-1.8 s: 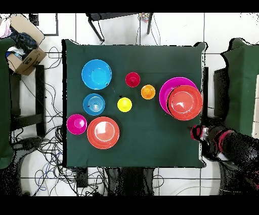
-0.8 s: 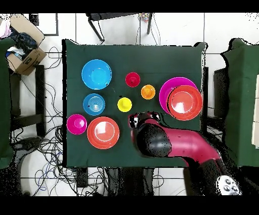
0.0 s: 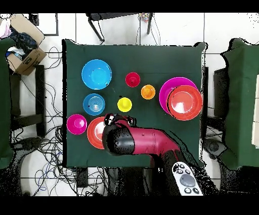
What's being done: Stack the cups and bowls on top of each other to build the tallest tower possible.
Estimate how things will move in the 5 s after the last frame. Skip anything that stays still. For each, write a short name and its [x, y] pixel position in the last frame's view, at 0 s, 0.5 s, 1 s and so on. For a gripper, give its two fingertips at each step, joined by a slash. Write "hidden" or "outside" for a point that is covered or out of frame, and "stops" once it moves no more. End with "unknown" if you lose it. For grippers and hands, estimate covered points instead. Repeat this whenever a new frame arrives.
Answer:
gripper: [115, 113]/[124, 115] [122, 111]/[130, 114] [128, 105]/[136, 108] [130, 98]/[137, 101] [133, 94]/[141, 97] [133, 97]/[140, 100] [133, 98]/[140, 101] [132, 98]/[139, 101] [130, 101]/[137, 105] [129, 104]/[135, 107] [127, 106]/[133, 109]

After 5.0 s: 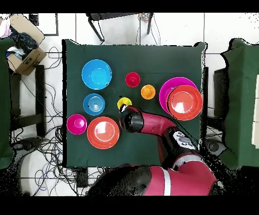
yellow cup: [125, 105] [125, 105] [123, 107] [127, 106] [134, 108] [138, 106] [160, 105] [183, 106] [193, 103] [188, 101] [183, 103]
gripper: [127, 106]/[133, 109] [127, 108]/[132, 110] [130, 107]/[130, 107] [134, 106]/[134, 106] [143, 109]/[143, 109] [145, 107]/[145, 107] [167, 108]/[167, 108] [191, 108]/[191, 108] [199, 104]/[199, 104] [193, 102]/[193, 102] [188, 103]/[188, 103]

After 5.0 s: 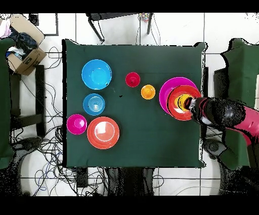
yellow cup: [183, 103] [186, 105] [187, 106] [187, 106] [189, 107] [188, 109] [187, 113] [188, 110] [189, 107] stops
gripper: [189, 103]/[189, 103] [190, 105]/[190, 105] [191, 106]/[191, 106] [191, 106]/[191, 106] [193, 107]/[193, 107] [193, 109]/[193, 109] [188, 106]/[195, 108] [190, 103]/[198, 105] [197, 101]/[205, 103] [203, 99]/[211, 101] [206, 98]/[215, 100]

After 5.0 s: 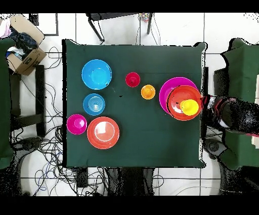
gripper: [206, 98]/[214, 100] [188, 101]/[197, 103] [160, 100]/[169, 101] [138, 98]/[148, 99] [134, 104]/[143, 106] [128, 108]/[137, 109] [125, 110]/[134, 111] [124, 110]/[132, 112] [123, 114]/[130, 116] [122, 117]/[129, 119] [121, 118]/[129, 119]

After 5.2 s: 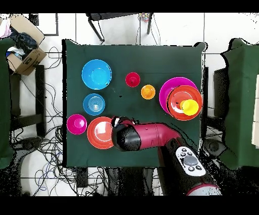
gripper: [120, 117]/[128, 118] [116, 118]/[124, 120] [114, 121]/[121, 123] [117, 126]/[124, 128] [117, 130]/[124, 132] [116, 132]/[123, 133] [116, 132]/[123, 134] [116, 131]/[123, 132] [115, 132]/[121, 134] [117, 135]/[118, 135] [119, 133]/[120, 133]

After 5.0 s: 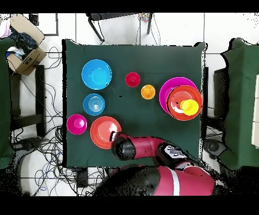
coral red bowl: [106, 133] [113, 128] [125, 120] [126, 116] [127, 116] [139, 113] [150, 109] [153, 107] [157, 107] [168, 110] [171, 111]
gripper: [119, 133]/[120, 134] [125, 130]/[125, 130] [139, 124]/[139, 124] [140, 120]/[140, 120] [140, 120]/[140, 120] [153, 119]/[153, 119] [168, 115]/[168, 115] [168, 112]/[168, 112] [171, 114]/[171, 114] [179, 118]/[179, 118] [181, 123]/[181, 123]

